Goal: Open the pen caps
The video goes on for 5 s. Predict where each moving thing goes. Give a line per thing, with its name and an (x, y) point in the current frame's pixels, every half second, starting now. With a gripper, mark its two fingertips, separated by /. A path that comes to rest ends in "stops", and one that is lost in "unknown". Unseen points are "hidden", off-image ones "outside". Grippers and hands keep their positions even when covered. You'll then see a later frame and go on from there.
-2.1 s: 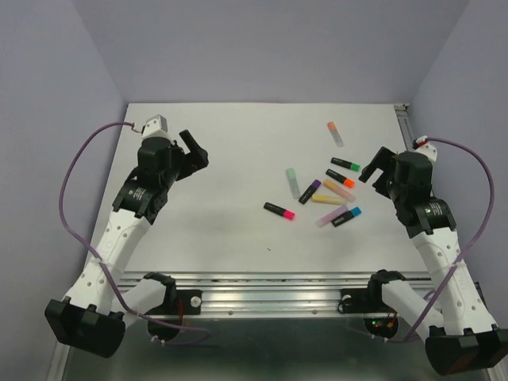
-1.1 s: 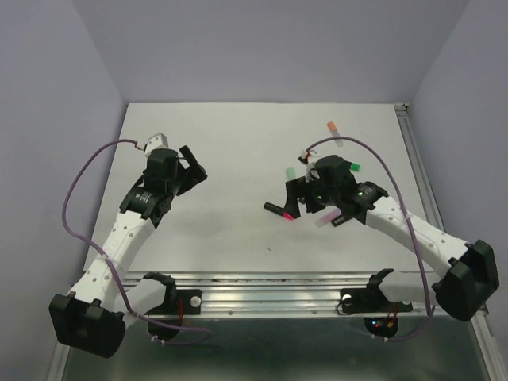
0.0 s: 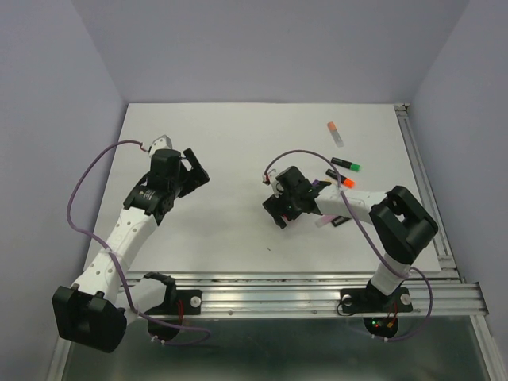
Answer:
black highlighter with pink tip: (277, 210) hidden hidden hidden (260, 192) (255, 189) (248, 178) (244, 173) (203, 148) (187, 150) (196, 169)
pink cap: (289, 217) hidden hidden hidden (266, 204) (261, 200) (256, 192) hidden (265, 222) (271, 227) hidden
robot's left gripper: (183, 186)/(206, 174) (183, 186)/(206, 174) (183, 186)/(207, 174) (212, 190)/(233, 182) (240, 191)/(260, 184) (252, 184)/(261, 180) (254, 181)/(257, 180) (250, 177)/(253, 176) (205, 145)/(208, 143) (186, 147)/(189, 144) (196, 174)/(200, 173)
robot's right gripper: (277, 222)/(292, 208) (278, 222)/(289, 213) (282, 223)/(287, 219) (274, 211)/(280, 208) (260, 207)/(265, 203) (255, 205)/(260, 201) (249, 197)/(254, 194) (243, 194)/(247, 191) (256, 230)/(260, 227) (263, 235)/(268, 232) (271, 214)/(278, 213)

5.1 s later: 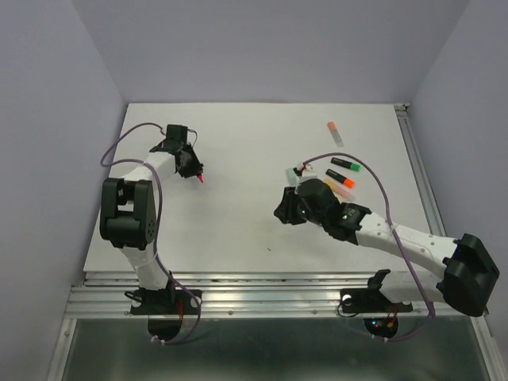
black highlighter with pink tip: (198, 173) (216, 129) (225, 137) (229, 143) stops
robot's left gripper: (198, 173)/(202, 171) (217, 129)/(221, 128) (230, 145)/(234, 144) (220, 148)/(241, 145) (204, 159)/(228, 153) (212, 182)/(235, 176) (213, 181)/(236, 175) (213, 176)/(236, 169) (208, 181)/(230, 173) (205, 184)/(227, 175) (204, 187)/(226, 178)
robot's right gripper: (275, 211)/(282, 210) (289, 196)/(296, 196) (286, 179)/(292, 180) (282, 167)/(289, 168) (276, 151)/(283, 151) (279, 142)/(285, 142) (278, 140)/(287, 140) (275, 127)/(299, 126) (294, 138)/(318, 142) (280, 172)/(303, 172) (280, 182)/(298, 179)

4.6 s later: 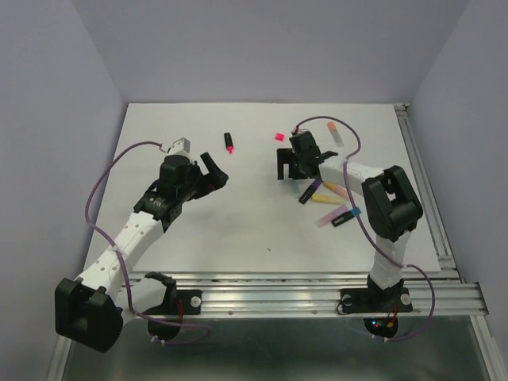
pale green highlighter: (294, 186) (293, 186) (287, 193) (272, 204) (260, 203) (257, 203) (254, 203) (256, 206) (260, 235) (288, 217) (312, 194)
pale green cap: hidden hidden hidden (265, 191) (255, 190) hidden hidden hidden hidden hidden (264, 144)
robot's left gripper: (205, 185)/(227, 176) (204, 187)/(226, 178) (204, 187)/(226, 178) (227, 191)/(249, 184) (242, 187)/(259, 182) (252, 183)/(257, 181) (248, 185)/(253, 183) (248, 177)/(253, 175) (207, 119)/(212, 116) (241, 140)/(245, 137) (266, 133)/(270, 131)
robot's right gripper: (280, 175)/(303, 174) (280, 182)/(296, 180) (284, 190)/(288, 189) (260, 206)/(264, 204) (252, 204)/(256, 202) (251, 204)/(254, 203) (246, 207)/(250, 204) (244, 212)/(247, 210) (246, 269)/(249, 266) (290, 205)/(295, 206) (300, 205)/(306, 207)

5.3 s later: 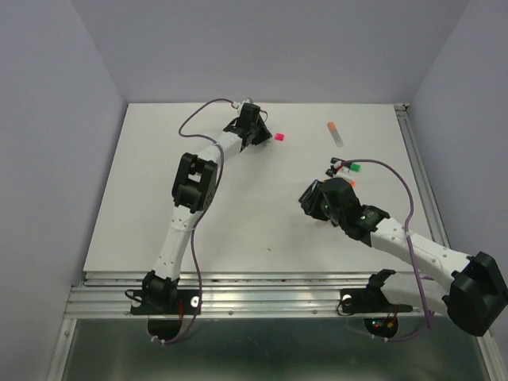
pale green highlighter: (313, 194) (313, 194) hidden hidden hidden hidden hidden (240, 144) stops
robot's left gripper: (267, 138)/(271, 136) (264, 140)/(279, 133) (234, 138)/(256, 128) (194, 198)/(216, 185) (186, 195)/(208, 181) (185, 196)/(207, 182) (186, 195)/(207, 181) (190, 195)/(211, 181) stops
robot's right gripper: (303, 204)/(308, 205) (303, 205)/(309, 206) (294, 196)/(300, 197) (255, 163)/(260, 163) (243, 150)/(249, 150) (239, 146)/(244, 145) (236, 145)/(246, 144) (236, 129)/(260, 126) (289, 160)/(315, 166) (307, 179)/(330, 188) (310, 181)/(326, 188)

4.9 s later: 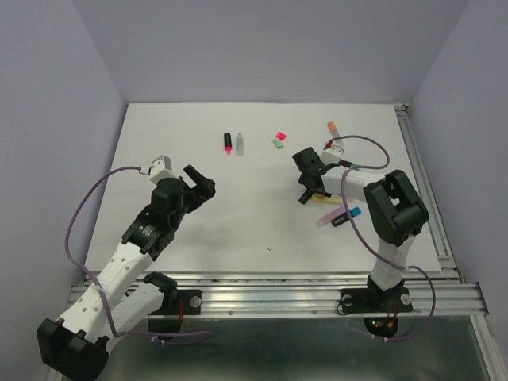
black highlighter with purple tip: (308, 194) (308, 194) (309, 194) (296, 192) (279, 190) (264, 202) (259, 201) (255, 202) (250, 225) (248, 218) (240, 194)
robot's left gripper: (191, 194)/(213, 182) (191, 194)/(212, 181) (190, 194)/(212, 181) (206, 191)/(227, 182) (242, 193)/(259, 193) (255, 199)/(273, 200) (257, 196)/(271, 197) (264, 194)/(266, 194) (258, 221)/(260, 222) (251, 219)/(254, 218) (239, 190)/(243, 189)
robot's right gripper: (310, 180)/(327, 188) (311, 182)/(323, 187) (313, 180)/(321, 184) (305, 180)/(311, 182) (273, 170)/(278, 171) (261, 179)/(267, 181) (261, 177)/(267, 180) (259, 178)/(264, 181) (284, 146)/(289, 150) (297, 150)/(302, 154) (295, 167)/(301, 169)

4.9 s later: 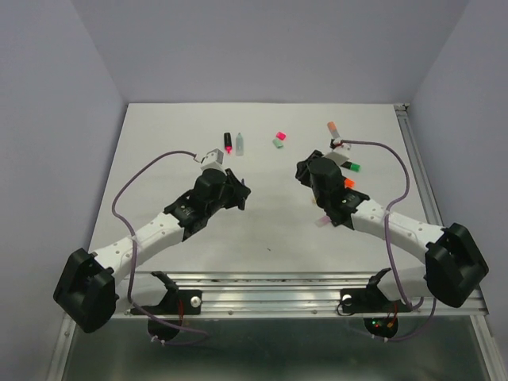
black highlighter with purple tip: (242, 195) (231, 190) (221, 181) (216, 156) (214, 143) stops
robot's left gripper: (244, 191)/(248, 189) (229, 188)/(233, 186) (222, 175)/(226, 173) (216, 150)/(219, 148) (212, 142)/(216, 141) (212, 141)/(216, 140) (201, 149)/(223, 143) (222, 182)/(246, 177) (212, 190)/(235, 183) stops
robot's right gripper: (299, 163)/(306, 165) (269, 163)/(275, 163) (276, 153)/(282, 153) (279, 154)/(289, 154) (276, 153)/(299, 153) (294, 161)/(319, 164) (315, 172)/(340, 182) (335, 195)/(359, 211) (356, 197)/(377, 216) (353, 204)/(372, 221) (350, 210)/(367, 224)

